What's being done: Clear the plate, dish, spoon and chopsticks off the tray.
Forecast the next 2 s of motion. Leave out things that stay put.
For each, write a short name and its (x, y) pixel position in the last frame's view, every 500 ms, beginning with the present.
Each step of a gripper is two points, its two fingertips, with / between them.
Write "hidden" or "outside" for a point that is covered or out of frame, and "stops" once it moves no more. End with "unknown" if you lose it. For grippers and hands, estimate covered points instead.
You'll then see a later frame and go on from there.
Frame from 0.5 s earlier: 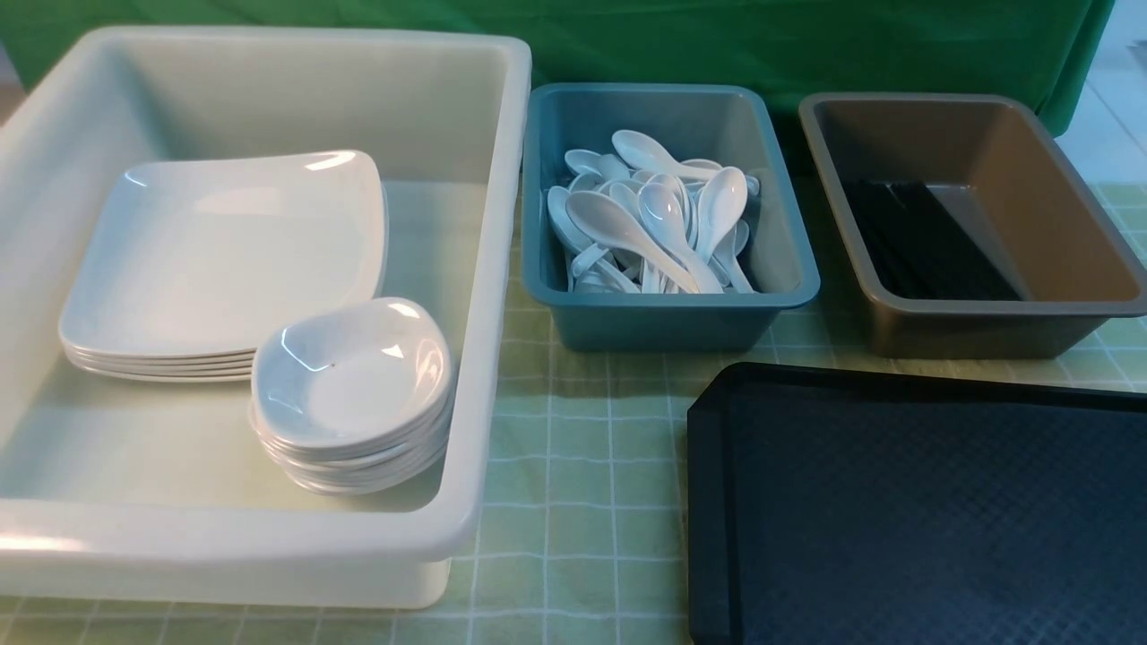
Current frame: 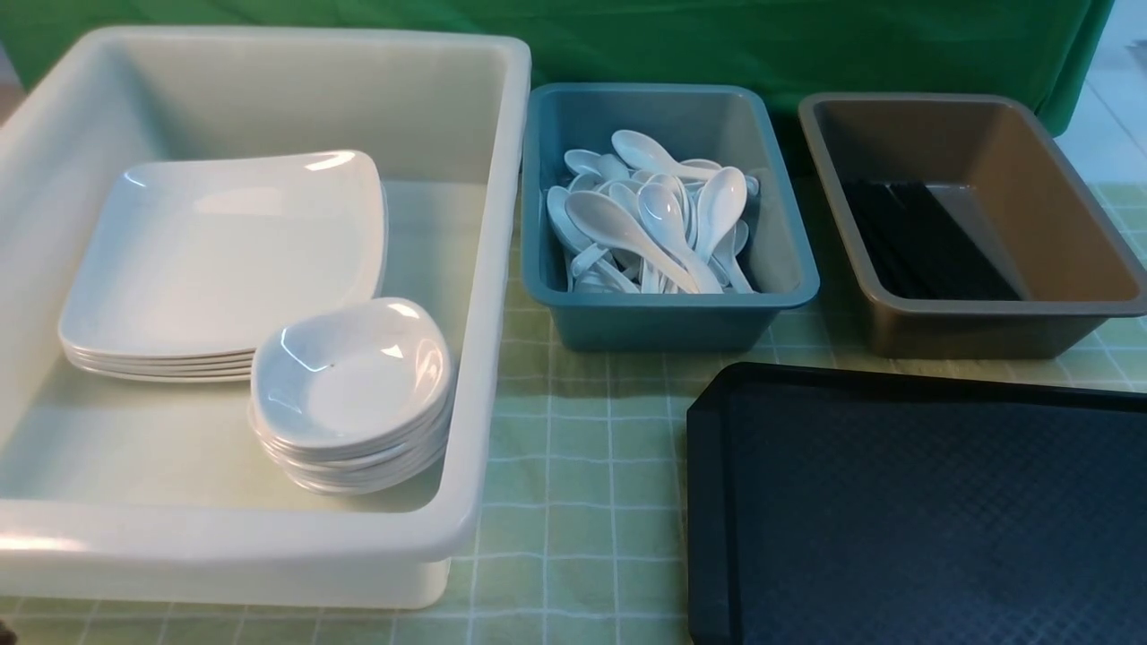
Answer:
robot's left gripper: outside outside stops

